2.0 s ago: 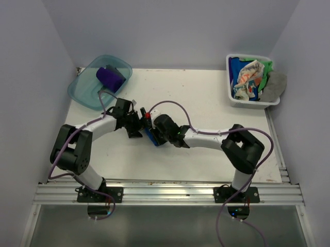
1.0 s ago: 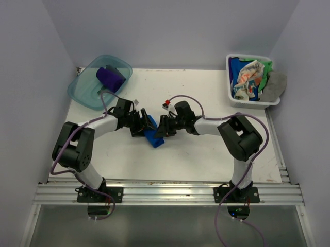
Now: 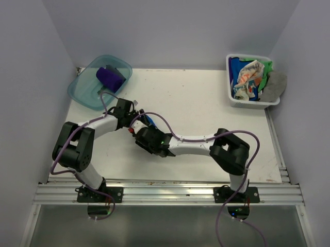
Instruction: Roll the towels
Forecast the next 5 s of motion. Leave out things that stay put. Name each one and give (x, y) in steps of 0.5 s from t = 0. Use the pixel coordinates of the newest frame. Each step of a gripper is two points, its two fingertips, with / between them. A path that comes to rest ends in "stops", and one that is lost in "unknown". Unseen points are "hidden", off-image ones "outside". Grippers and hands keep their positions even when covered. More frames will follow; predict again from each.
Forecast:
blue rolled towel: (152, 131) hidden (151, 129) (151, 128) (151, 128) (151, 128) (149, 122) (133, 94) (104, 80) (105, 83) (105, 85)
robot's left gripper: (147, 134)/(154, 129) (144, 136)/(156, 128) (145, 135)/(156, 127) (146, 133)/(157, 126) (147, 132)/(158, 125) (148, 129)/(155, 124) (148, 125)/(153, 122) (130, 90)/(135, 87) (101, 80)/(105, 77) (102, 81)/(105, 77) (103, 83)/(105, 79)
robot's right gripper: (151, 143)/(158, 134) (155, 137)/(158, 135) (155, 137)/(158, 135) (154, 135)/(157, 134) (154, 136)/(156, 135) (154, 136)/(157, 135) (160, 127)/(173, 122) (178, 120)/(192, 118) (177, 122)/(191, 120) (176, 124)/(190, 123) (176, 124)/(189, 123)

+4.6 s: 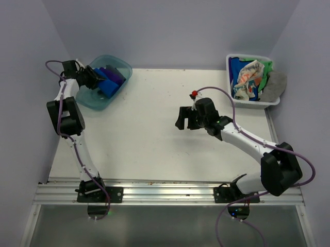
blue rolled towel: (106, 83) (105, 85) (104, 87) (103, 89) (102, 89) (101, 89) (99, 93) (100, 92) (102, 89) (102, 89) (100, 89)
robot's left gripper: (103, 83)/(106, 79) (104, 85)/(106, 81) (102, 87)/(108, 79) (100, 91)/(107, 80) (97, 95)/(106, 84) (92, 84)/(101, 73) (94, 95)/(103, 84) (97, 94)/(102, 87) (100, 88)/(104, 81) (100, 90)/(106, 79) (93, 94)/(102, 82)

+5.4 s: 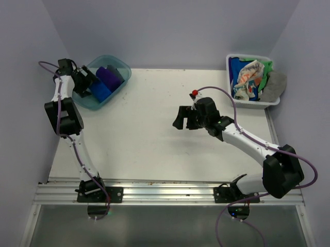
cream towel with RABBIT lettering: (249, 80) (249, 80) (249, 80) (249, 80) (249, 80) (249, 80) (243, 81) (231, 79) (186, 125) (182, 131) (178, 130)
robot's left gripper: (91, 93)/(100, 82) (87, 93)/(96, 82) (93, 86)/(99, 80) (91, 84)/(99, 75) (101, 74)/(114, 66) (143, 109)/(158, 107) (147, 113)/(162, 111) (142, 104)/(156, 102) (134, 100)/(149, 98) (160, 130)/(173, 131) (171, 133)/(171, 133)
robot's right gripper: (173, 124)/(186, 123) (173, 125)/(185, 124) (171, 126)/(184, 125) (173, 124)/(187, 123) (206, 98)/(222, 102) (245, 74)/(257, 83) (245, 82)/(245, 82) (240, 65)/(240, 65) (187, 105)/(195, 106) (194, 132)/(206, 134) (182, 141)/(193, 143)

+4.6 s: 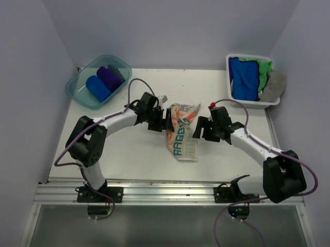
cream towel with RABBIT lettering: (183, 131) (178, 129) (170, 120) (169, 111) (190, 121) (190, 121) (190, 121) (188, 120) (175, 83) (168, 113) (168, 114)
robot's left gripper: (162, 131)/(174, 131) (172, 132)/(172, 132) (156, 107)/(156, 107) (159, 95)/(170, 96) (154, 117)/(166, 117) (149, 116)/(160, 115) (156, 113)/(156, 113) (153, 108)/(153, 108) (138, 74)/(138, 74) (123, 121)/(137, 117) (124, 132)/(136, 127)
robot's right gripper: (193, 136)/(205, 138) (181, 140)/(190, 142) (170, 124)/(170, 124) (197, 106)/(197, 106) (212, 127)/(220, 131) (208, 129)/(222, 131) (182, 122)/(195, 121) (191, 107)/(191, 107) (212, 77)/(212, 77) (205, 119)/(218, 120) (202, 125)/(214, 127)

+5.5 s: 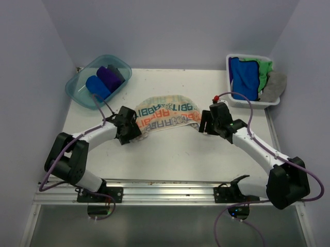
cream towel with RABBIT lettering: (168, 114) (167, 114) (166, 114) (168, 112) (171, 110) (174, 107) (173, 120) (171, 133) (170, 135) (170, 138) (171, 140)
robot's left gripper: (130, 141)/(140, 136) (130, 133)/(130, 133) (129, 131)/(129, 131) (126, 124)/(126, 124) (114, 81)/(114, 81) (98, 89)/(98, 89) (112, 112)/(112, 112) (124, 115)/(124, 115) (122, 117)/(122, 117) (120, 136)/(120, 136) (120, 141)/(120, 141)
robot's right gripper: (200, 128)/(213, 130) (204, 132)/(215, 136) (207, 131)/(210, 133) (213, 126)/(213, 126) (230, 88)/(230, 88) (246, 102)/(246, 102) (229, 127)/(229, 127) (215, 124)/(215, 124) (216, 125)/(216, 126) (218, 144)/(218, 144) (218, 149)/(218, 149)

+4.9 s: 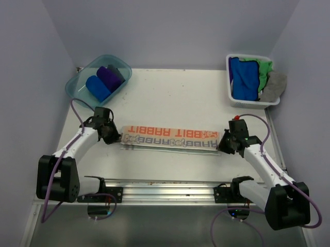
cream towel with RABBIT lettering: (171, 140) (170, 140) (170, 140) (170, 140) (170, 139) (171, 139) (179, 137) (171, 136) (165, 138) (163, 139) (163, 139)
robot's left gripper: (120, 140)/(120, 140) (118, 144)/(122, 142) (120, 133)/(127, 130) (133, 131)/(138, 129) (131, 127)/(137, 125) (122, 134)/(127, 132) (141, 134)/(146, 133) (132, 135)/(137, 134) (131, 138)/(135, 137) (132, 136)/(136, 135) (129, 136)/(134, 135)
robot's right gripper: (218, 148)/(218, 148) (215, 150)/(220, 152) (219, 137)/(220, 138) (215, 136)/(215, 136) (217, 133)/(223, 136) (218, 142)/(218, 142) (221, 129)/(221, 129) (190, 121)/(190, 121) (158, 128)/(158, 128) (148, 135)/(148, 135) (144, 130)/(152, 127)

